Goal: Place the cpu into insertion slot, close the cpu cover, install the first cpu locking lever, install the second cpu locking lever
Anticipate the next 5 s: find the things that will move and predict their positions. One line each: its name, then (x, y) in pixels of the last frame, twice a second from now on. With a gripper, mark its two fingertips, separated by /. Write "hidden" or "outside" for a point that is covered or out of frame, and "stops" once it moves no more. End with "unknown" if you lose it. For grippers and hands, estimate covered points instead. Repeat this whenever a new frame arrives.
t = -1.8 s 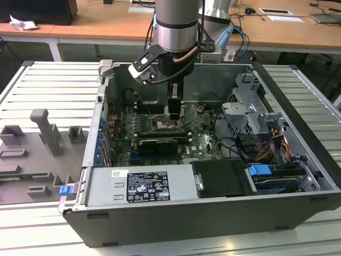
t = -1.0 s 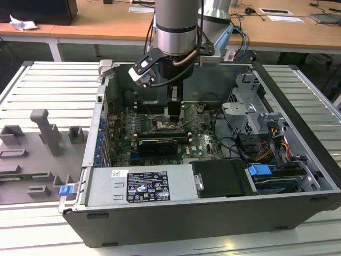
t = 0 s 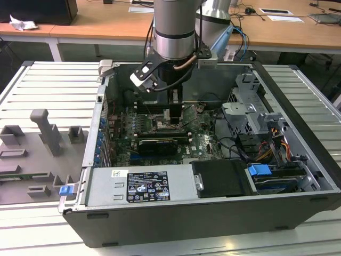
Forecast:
square silver CPU chip: (174, 116) (173, 115) (173, 114) (173, 114) (173, 113) (171, 115) (169, 117) (168, 119) (166, 121) stops
gripper: (175, 124)/(174, 113) (174, 124)/(173, 112) (174, 122)/(173, 111) (174, 121)/(173, 110) (173, 122)/(172, 111) (171, 123)/(169, 112) (168, 125)/(166, 114) (167, 127)/(166, 116) (167, 129)/(166, 118) stops

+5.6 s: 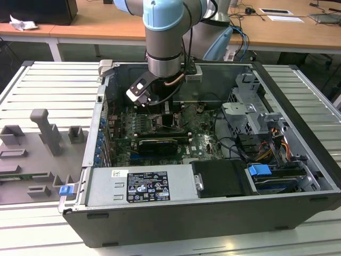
gripper: (167, 130)/(166, 119) (167, 131)/(166, 118) (167, 130)/(166, 118) (167, 127)/(166, 117) (167, 123)/(167, 119) (167, 120)/(167, 120) (167, 119)/(167, 119) (167, 118)/(167, 118) (167, 117)/(167, 116) stops

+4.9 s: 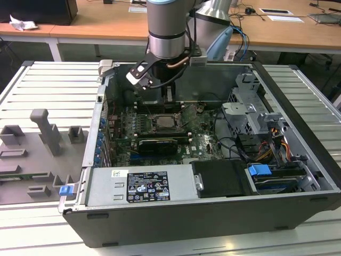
gripper: (168, 114)/(168, 114) (169, 114)/(169, 114) (169, 113)/(169, 113) (169, 111)/(169, 111) (170, 107)/(170, 107) (170, 105)/(170, 105) (172, 105)/(172, 105) (174, 105)/(174, 105) (176, 105)/(176, 105) (179, 105)/(179, 105) (182, 105)/(182, 105)

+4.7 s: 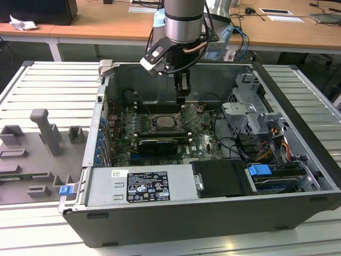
gripper: (180, 105)/(180, 105) (184, 105)/(184, 105) (187, 105)/(187, 105) (189, 105)/(189, 105) (191, 105)/(191, 105) (194, 105)/(194, 105) (196, 105)/(196, 105) (199, 105)/(199, 105) (201, 106)/(201, 106) (199, 108)/(199, 108) (199, 109)/(199, 109)

